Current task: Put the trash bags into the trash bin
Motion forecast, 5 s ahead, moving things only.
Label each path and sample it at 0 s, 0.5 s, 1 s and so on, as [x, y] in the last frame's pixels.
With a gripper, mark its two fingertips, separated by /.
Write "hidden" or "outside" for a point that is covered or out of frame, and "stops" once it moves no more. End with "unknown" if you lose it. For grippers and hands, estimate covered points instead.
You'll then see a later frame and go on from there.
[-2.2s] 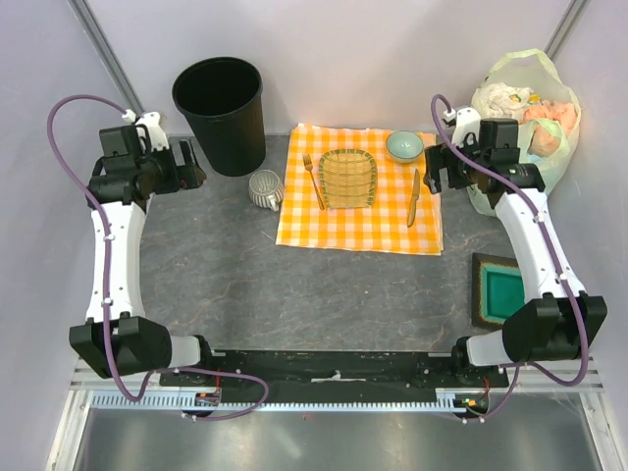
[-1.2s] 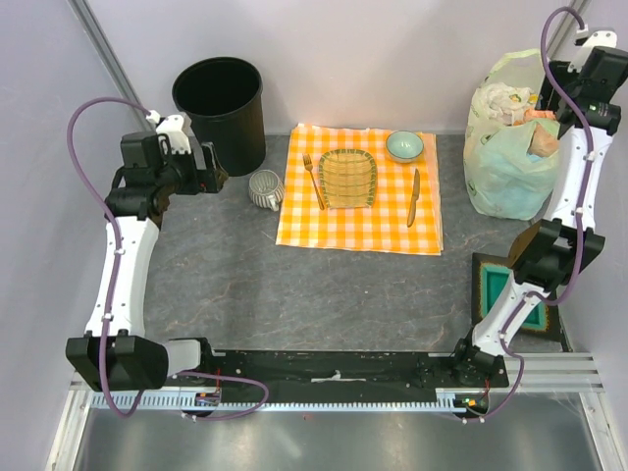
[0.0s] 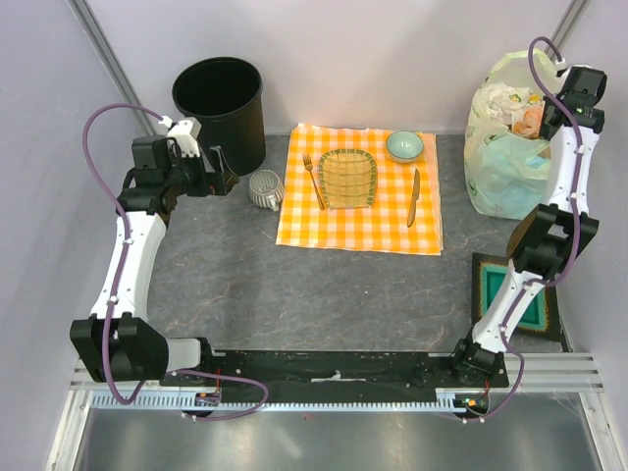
orange plastic bag with banana print: [537, 125] [489, 125] [416, 130] [362, 151] [350, 189] [354, 207] [358, 221] [352, 247] [353, 258] [346, 244] [364, 211]
robot's left gripper: [208, 178]/[237, 178] [211, 177]/[240, 177] [222, 170]/[249, 176] [305, 188]/[316, 226] [326, 193]/[335, 227] [313, 195]/[319, 214] [284, 218]/[284, 218] [296, 233]/[296, 233] [301, 228]/[301, 228] [289, 211]/[289, 211] [270, 195]/[286, 214]
robot's right gripper: [555, 134]/[555, 134] [574, 62]/[574, 62] [474, 67]/[474, 67] [384, 173]/[384, 173] [377, 198]/[377, 198] [375, 212]/[375, 212] [411, 200]/[411, 200] [392, 223]/[408, 201] [357, 241]/[365, 210] [370, 214]/[370, 214] [378, 183]/[378, 183]

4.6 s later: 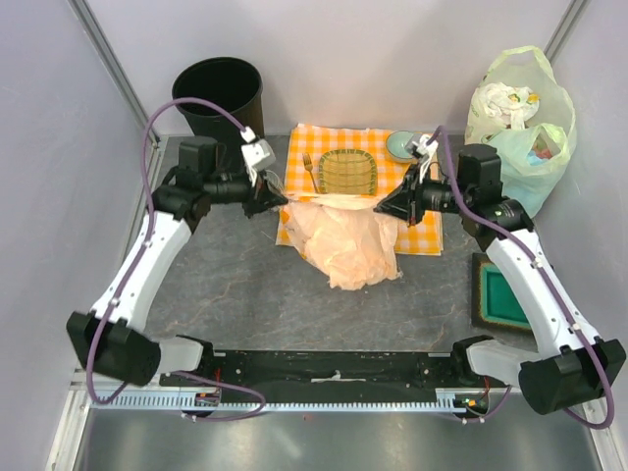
orange plastic bag with banana print: [343, 236] [369, 205] [353, 204] [344, 203] [340, 190] [339, 188] [332, 199] [320, 209] [315, 213] [330, 194] [330, 170]
robot's left gripper: [286, 198]/[286, 199] [280, 210]/[295, 230] [313, 220]/[326, 232] [291, 215]/[291, 215] [277, 208]/[277, 208] [281, 195]/[281, 195] [292, 198]/[292, 198] [272, 183]/[272, 183] [295, 183]/[295, 183] [292, 174]/[295, 170] [261, 196]/[273, 203]
robot's right gripper: [376, 206]/[376, 206] [377, 178]/[377, 178] [368, 176]/[368, 176] [411, 167]/[411, 167] [407, 190]/[423, 188] [380, 234]/[397, 218] [345, 223]/[345, 223] [387, 225]/[403, 206] [315, 223]/[330, 188] [321, 188]/[321, 188] [354, 142]/[354, 142]

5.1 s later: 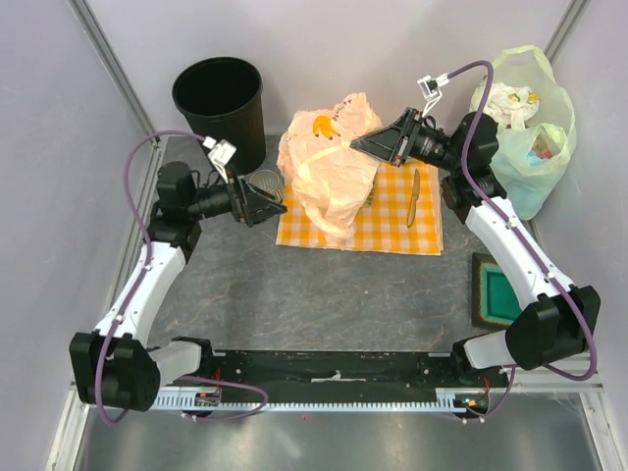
orange plastic bag with banana print: [330, 164] [339, 158] [333, 169] [283, 223] [294, 239] [299, 244] [316, 218] [332, 190] [332, 189] [329, 195] [336, 188]
robot's left gripper: [276, 197]/[286, 208] [309, 195]/[312, 203] [290, 202]/[290, 202] [300, 207]/[300, 207] [310, 217]/[310, 217] [314, 228]/[314, 228] [272, 235]/[272, 235] [264, 217]/[275, 229] [272, 204]/[281, 210] [274, 208]/[278, 213] [285, 224]/[287, 226]
robot's right gripper: [353, 143]/[353, 143] [345, 154]/[345, 154] [383, 150]/[391, 152] [371, 187]/[389, 177] [324, 199]/[342, 195] [319, 206]/[320, 206] [389, 158]/[389, 158] [388, 156]/[388, 156] [381, 162]/[381, 162] [376, 166]/[376, 166] [373, 154]/[373, 154]

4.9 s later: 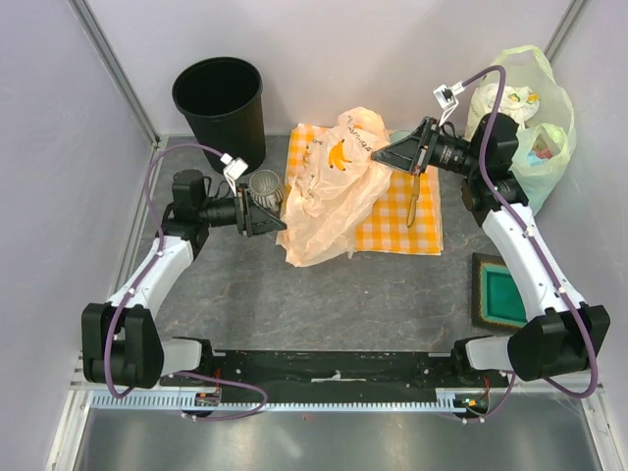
orange plastic bag with banana print: [335, 187] [347, 189] [333, 210] [323, 226] [335, 214] [328, 208] [329, 211] [358, 194] [390, 171] [378, 169] [378, 168]
robot's left gripper: [283, 222]/[286, 225] [270, 240]/[270, 240] [277, 227]/[277, 227] [298, 191]/[298, 191] [329, 163]/[329, 163] [332, 145]/[332, 145] [337, 143]/[337, 143] [285, 132]/[298, 123] [292, 177]/[311, 173] [319, 194]/[334, 192] [334, 185]/[351, 183]
robot's right gripper: [373, 155]/[373, 155] [417, 133]/[417, 133] [376, 170]/[395, 165] [401, 169]/[429, 154] [357, 171]/[376, 148] [328, 177]/[357, 148] [337, 178]/[349, 163] [396, 151]/[396, 151] [418, 137]/[418, 137] [402, 137]/[402, 137] [407, 134]/[407, 134]

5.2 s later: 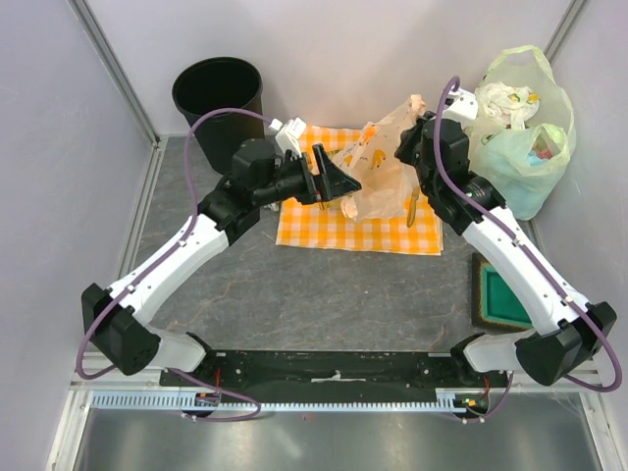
orange plastic bag with banana print: [380, 167] [373, 178] [370, 193] [370, 201] [372, 210] [374, 193] [380, 140] [359, 128] [373, 62] [377, 100] [347, 82]
robot's left gripper: [338, 188]/[359, 184] [327, 204]/[344, 201] [326, 214]/[326, 214] [324, 209]/[324, 209] [314, 214]/[331, 218] [316, 245]/[321, 247] [334, 94]/[334, 94] [312, 218]/[312, 218] [314, 36]/[314, 36] [302, 272]/[302, 272] [283, 58]/[283, 58]
robot's right gripper: [406, 133]/[406, 133] [409, 137]/[409, 137] [392, 164]/[419, 165] [403, 166]/[433, 160] [417, 174]/[417, 174] [417, 175]/[417, 175] [430, 51]/[430, 51] [398, 211]/[398, 211] [444, 13]/[444, 13] [410, 251]/[410, 251] [441, 77]/[441, 77]

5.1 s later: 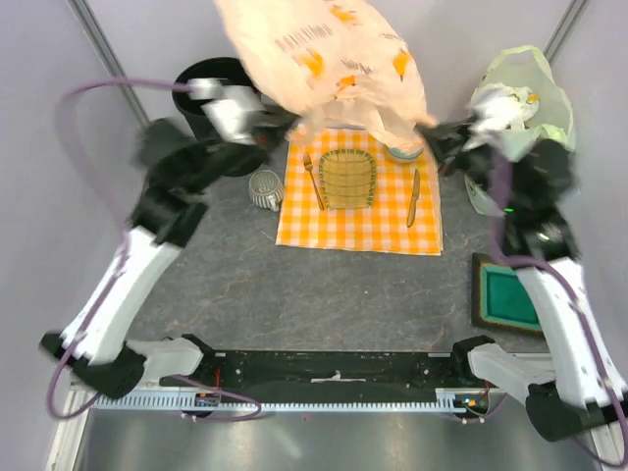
orange plastic bag with banana print: [329, 61] [365, 174] [349, 147] [379, 191] [385, 185] [390, 177] [399, 165] [414, 155] [430, 146] [432, 134] [417, 118]
black trash bin: [221, 114] [221, 114] [221, 114] [221, 114] [211, 117] [199, 121] [193, 118] [257, 167] [320, 216] [349, 239] [352, 241]
robot's left gripper: [314, 110]/[314, 110] [324, 180]/[324, 181] [256, 121]/[274, 139] [218, 86]/[238, 108] [216, 114]/[228, 132] [216, 126]/[217, 127] [210, 132]/[210, 132] [297, 224]/[297, 224] [324, 280]/[324, 280] [338, 249]/[328, 284] [328, 172]/[342, 219]
robot's right gripper: [415, 125]/[415, 125] [416, 131]/[416, 131] [418, 124]/[418, 124] [417, 130]/[417, 130] [417, 129]/[417, 129] [416, 125]/[416, 125] [440, 84]/[440, 84] [499, 38]/[499, 38] [509, 31]/[509, 31] [498, 20]/[498, 20] [499, 0]/[499, 0]

